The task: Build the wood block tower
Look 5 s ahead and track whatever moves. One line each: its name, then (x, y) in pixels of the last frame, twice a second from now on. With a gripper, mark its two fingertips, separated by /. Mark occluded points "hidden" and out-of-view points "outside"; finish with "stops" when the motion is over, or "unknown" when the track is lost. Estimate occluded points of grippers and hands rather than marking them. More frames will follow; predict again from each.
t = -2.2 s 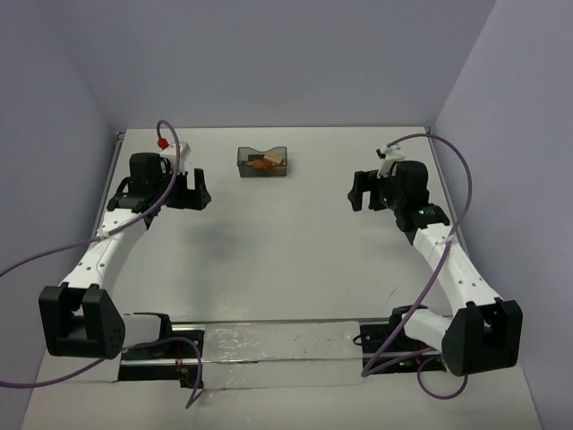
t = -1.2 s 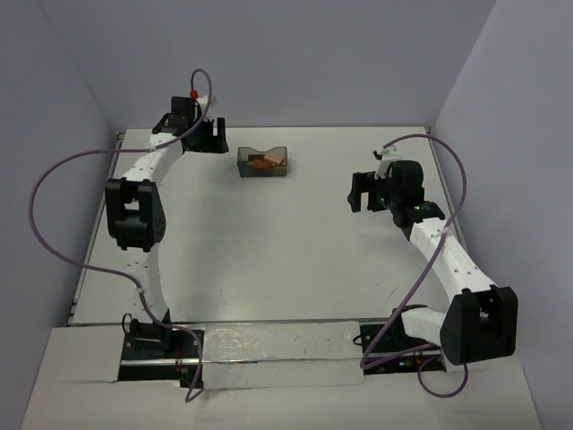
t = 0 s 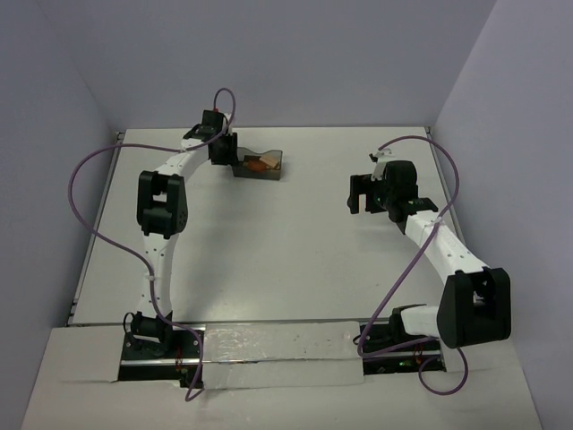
smoky transparent plastic bin: (258, 164) (245, 170) (239, 181) (243, 194) (240, 199) (247, 208) (253, 210) (256, 208) (250, 201) (240, 183) (240, 153)
dark brown arch block: (252, 159) (240, 165) (231, 169) hidden hidden hidden hidden hidden hidden hidden (272, 233)
red-brown triangular block: (256, 166) (245, 173) (237, 179) hidden hidden (252, 233) hidden hidden hidden hidden (249, 252)
tan rectangular wood block: (269, 160) (258, 168) (252, 179) (257, 193) hidden hidden hidden hidden hidden hidden (267, 232)
brown rectangular wood block: (269, 165) (258, 173) (251, 186) (255, 202) hidden hidden hidden hidden hidden (270, 245) (270, 245)
small light wood cube: (246, 165) hidden hidden hidden hidden hidden hidden (249, 236) (248, 236) hidden (247, 236)
robot's left gripper: (228, 164)/(238, 164) (230, 164)/(230, 164) (213, 165)/(213, 165) (220, 179)/(220, 179) (224, 183)/(224, 183) (245, 189)/(245, 189) (259, 189)/(259, 189) (263, 186)/(263, 186) (255, 179)/(255, 179) (235, 169)/(235, 169) (218, 141)/(218, 141)
robot's right gripper: (349, 202)/(377, 198) (349, 202)/(377, 198) (350, 200)/(378, 195) (351, 197)/(380, 192) stops

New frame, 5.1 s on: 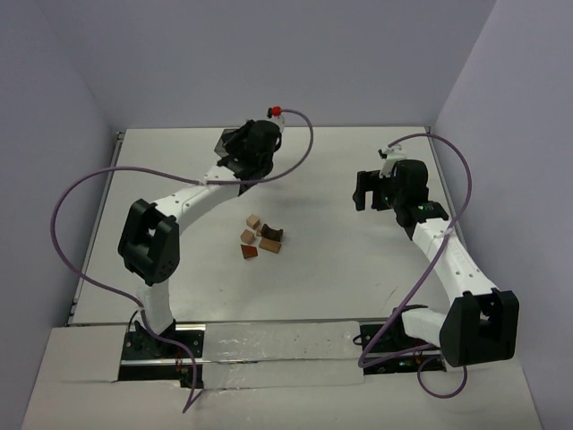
smoky transparent plastic bin: (240, 149) (258, 150) (261, 143) (261, 142) (262, 143) stops
robot's left gripper: (223, 136)/(223, 136) (232, 147)/(232, 147) (240, 141)/(240, 141) (239, 142)/(239, 142) (241, 143)/(241, 143) (241, 144)/(242, 144) (233, 144)/(246, 144) (225, 117)/(246, 116) (231, 162)/(248, 172) (251, 223)/(257, 235) (261, 231)/(263, 242)

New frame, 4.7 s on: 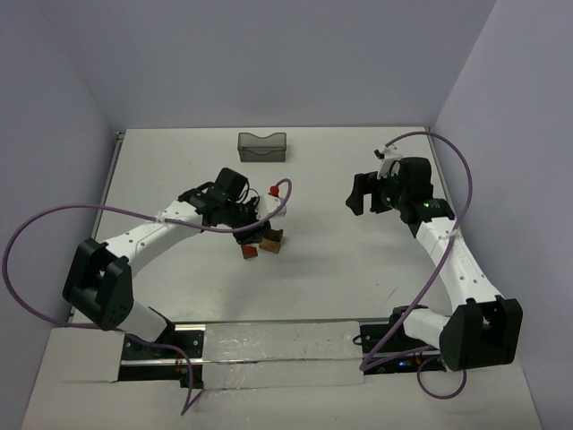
dark brown arch block: (272, 233) (272, 233) (275, 230) (284, 232) (298, 248) stops
brown rectangular wood block: (270, 245) (270, 245) (270, 245) (270, 245) (270, 245) (270, 245) (270, 245) (270, 245) (270, 249) (269, 254) (269, 258)
robot's left gripper: (259, 229)/(261, 241) (263, 224)/(265, 235) (269, 215)/(270, 221) (283, 218)/(283, 223) (299, 240)/(299, 246) (280, 220)/(280, 231) (281, 221)/(279, 233) (278, 228)/(277, 235) (269, 236)/(269, 243) (273, 234)/(273, 242) (275, 224)/(275, 231)

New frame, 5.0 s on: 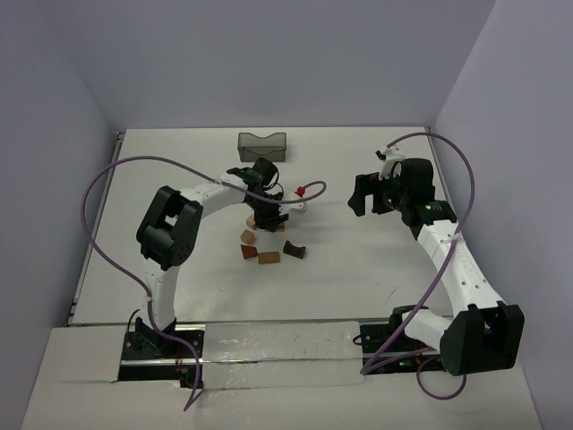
small light wood cube: (253, 221) (253, 221) (253, 221) (253, 221) (253, 221) (252, 220) (267, 218) stops
robot's left gripper: (275, 224)/(275, 231) (275, 217)/(273, 238) (264, 181)/(274, 200) (247, 204)/(262, 218) (246, 213)/(257, 222) (250, 215)/(256, 221) (267, 214)/(270, 221) (267, 218)/(269, 225) stops

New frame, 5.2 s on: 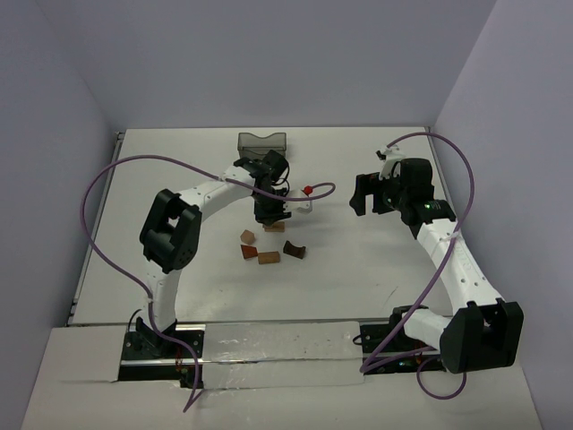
robot's left gripper: (270, 218)/(270, 225) (272, 217)/(271, 224) (272, 217)/(271, 224) (272, 218)/(272, 225) (272, 218)/(272, 225) (271, 215)/(270, 235) (271, 177)/(276, 203) (206, 174)/(226, 188) (170, 183)/(189, 184) (177, 192)/(194, 193) (179, 194)/(195, 198)
robot's right gripper: (351, 202)/(379, 196) (351, 202)/(379, 195) (351, 202)/(378, 196) (351, 202)/(378, 196) (351, 202)/(378, 196) (351, 202)/(378, 196) (349, 203)/(376, 196) (302, 183)/(324, 164) (250, 228)/(260, 213) (240, 238)/(250, 224) (241, 245)/(251, 230)

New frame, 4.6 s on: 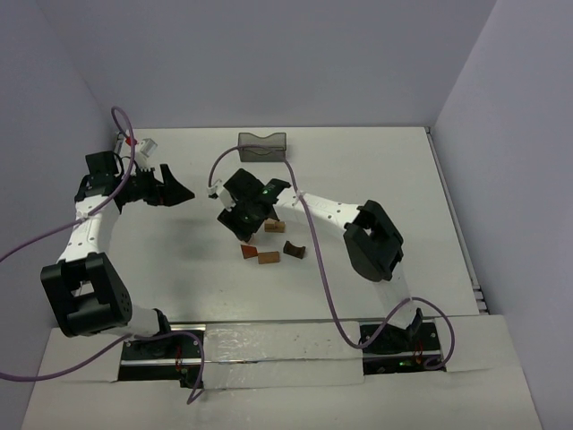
small light wood cube: (247, 236) (247, 238) (251, 239) (257, 237) (283, 209) (292, 212) (287, 218) (284, 223) (282, 223) stops
robot's left gripper: (177, 192)/(194, 194) (179, 194)/(195, 198) (179, 195)/(195, 200) (184, 198)/(199, 205) (191, 194)/(205, 205) (204, 198)/(218, 208) (208, 202)/(222, 211) (211, 203)/(225, 212) stops
robot's right gripper: (240, 239)/(250, 225) (241, 245)/(251, 230) (242, 242)/(249, 231) (255, 244)/(259, 234) (290, 206)/(294, 196) (290, 213)/(292, 204) (285, 222)/(287, 213) (285, 229)/(286, 219) (283, 228)/(284, 218) stops

